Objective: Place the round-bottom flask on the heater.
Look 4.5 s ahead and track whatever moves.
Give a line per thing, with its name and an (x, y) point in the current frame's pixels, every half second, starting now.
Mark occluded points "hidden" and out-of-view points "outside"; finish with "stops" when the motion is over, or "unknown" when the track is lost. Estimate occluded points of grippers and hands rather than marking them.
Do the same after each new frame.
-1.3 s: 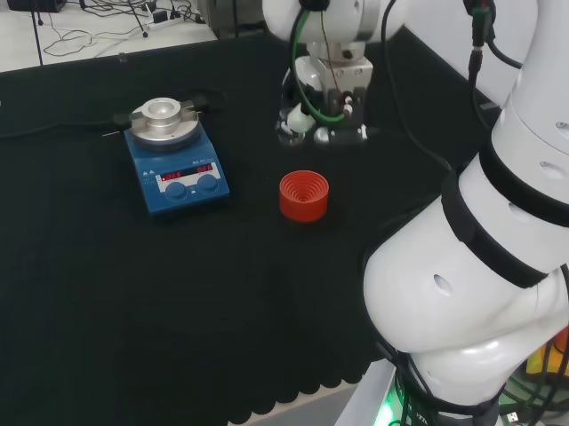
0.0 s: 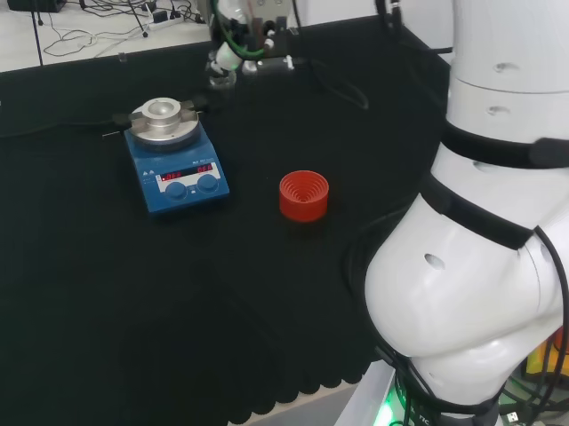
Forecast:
glass round-bottom flask: (220, 74) (189, 79) (164, 83) (159, 91) (158, 98) (159, 100) stops
robot's hand: (221, 64) (185, 70) (162, 75) (154, 83) (159, 86) (164, 89) (163, 91) (159, 90) (155, 86) (156, 77)

